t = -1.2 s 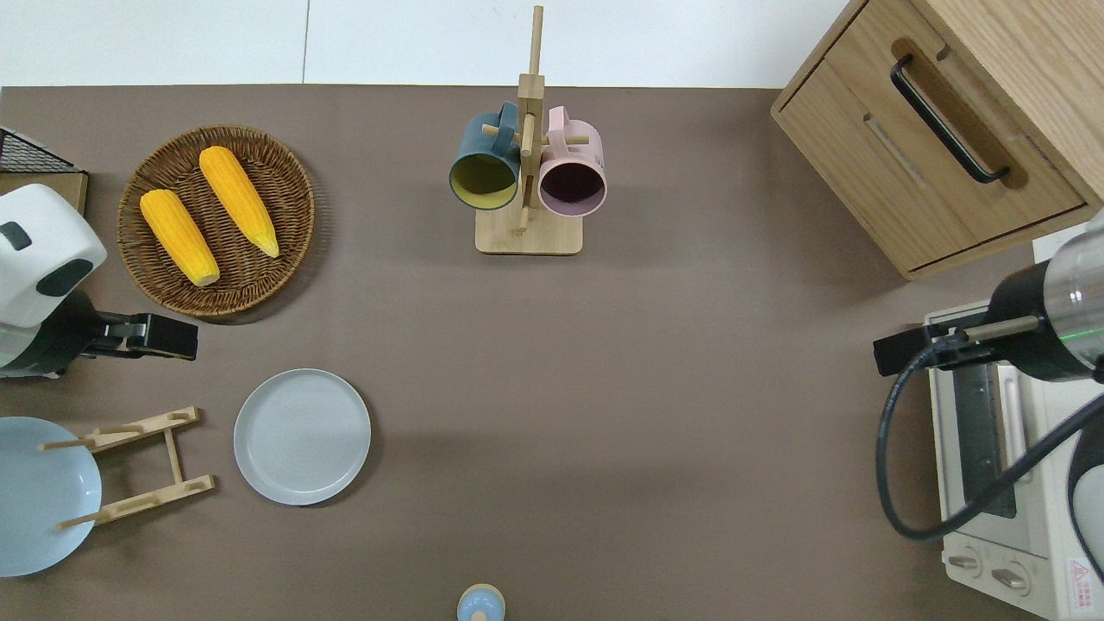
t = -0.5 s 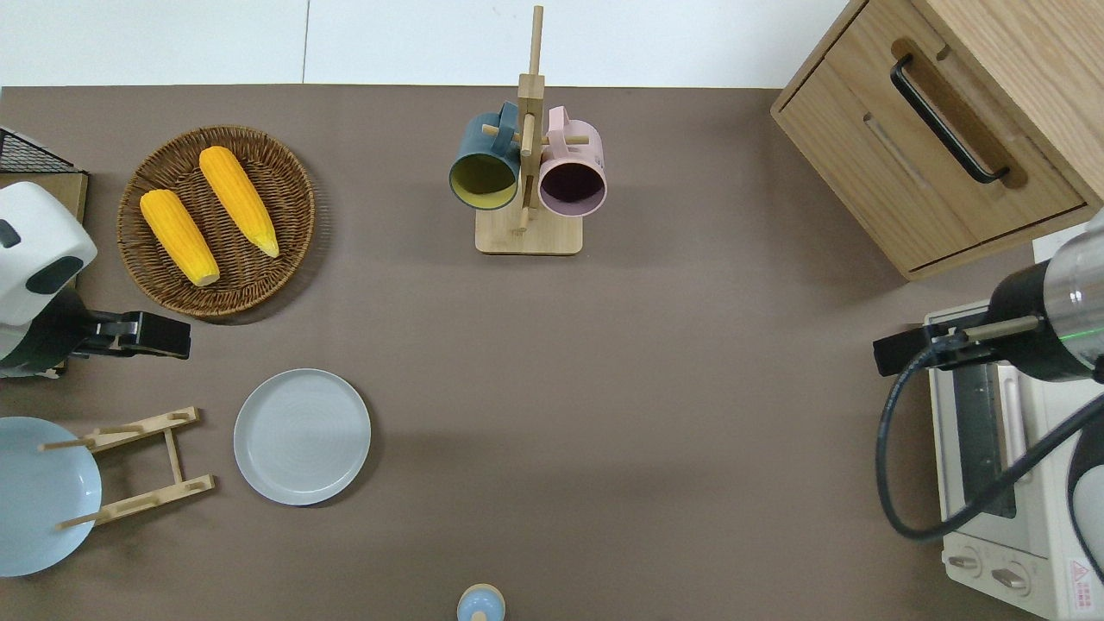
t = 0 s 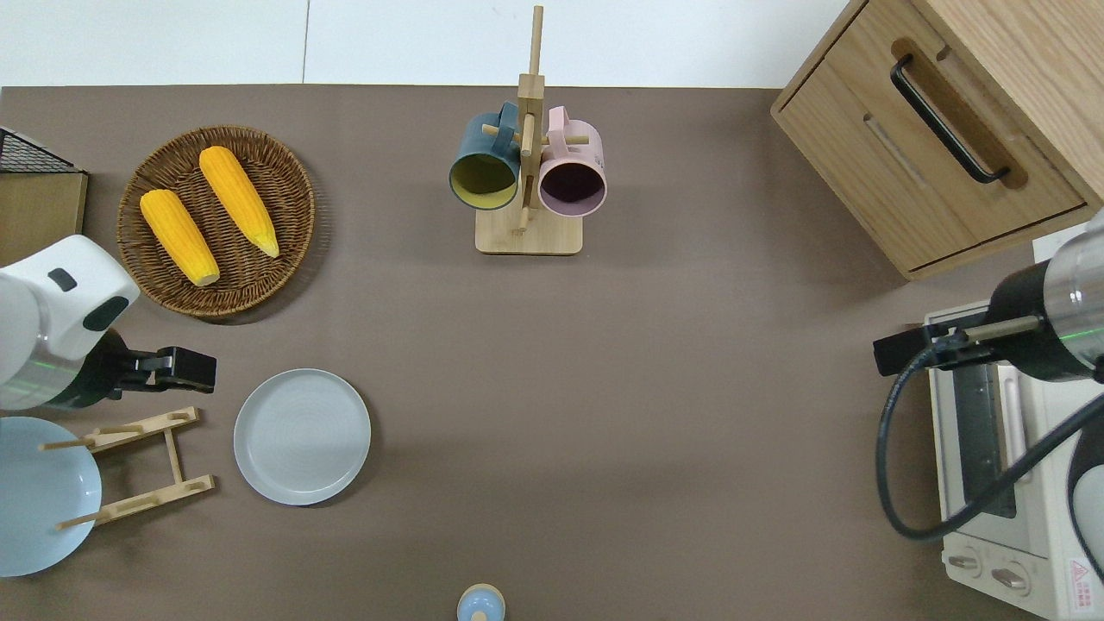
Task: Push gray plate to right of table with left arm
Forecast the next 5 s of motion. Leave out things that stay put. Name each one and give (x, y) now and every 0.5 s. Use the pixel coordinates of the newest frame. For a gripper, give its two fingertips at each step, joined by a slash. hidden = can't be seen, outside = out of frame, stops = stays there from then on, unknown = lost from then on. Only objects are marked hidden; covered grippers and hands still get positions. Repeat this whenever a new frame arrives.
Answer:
gray plate: (302, 436) (302, 436) (302, 436) (302, 436) (294, 439) (303, 440) (343, 434) (465, 413) (565, 404) (619, 411) (625, 412)
left gripper: (214, 364)/(212, 385) (241, 409)/(240, 425) (267, 454)/(267, 466) (267, 447)/(267, 459) (252, 447)/(252, 459) (260, 445)/(260, 457) (305, 438)/(306, 450) (440, 419)/(443, 430) (546, 411)/(551, 420) (599, 418)/(605, 426) (612, 419)/(619, 427)

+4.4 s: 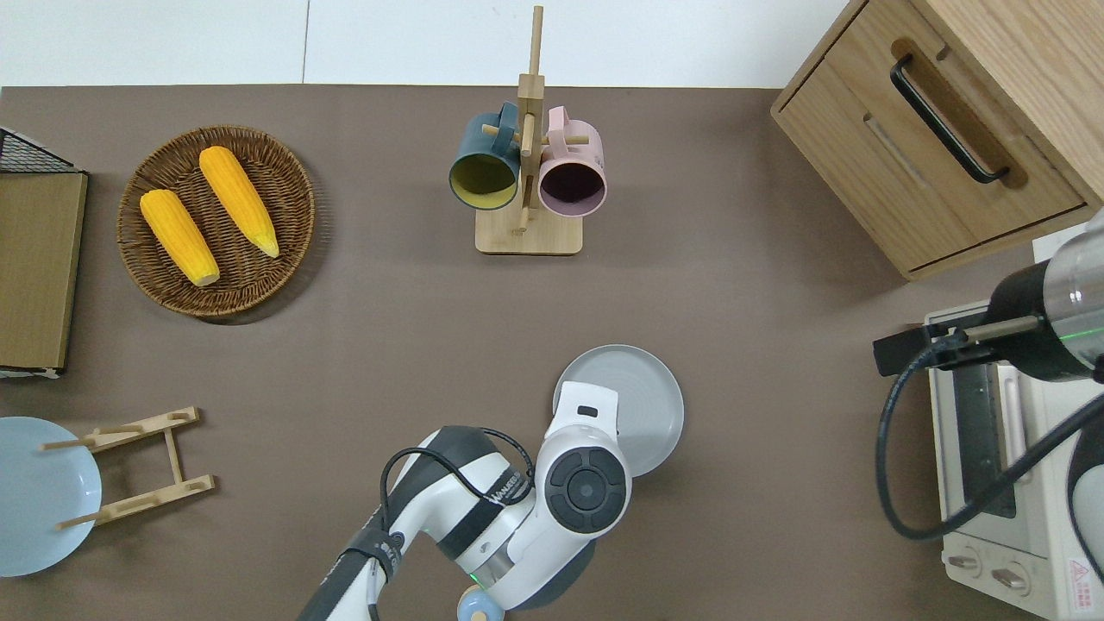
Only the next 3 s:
left gripper: (597, 417)/(602, 426) (610, 419)/(616, 427) (581, 402)/(588, 414) (489, 360)/(496, 378) (366, 352)/(369, 371) (266, 335)/(267, 356) (195, 315)/(196, 338)

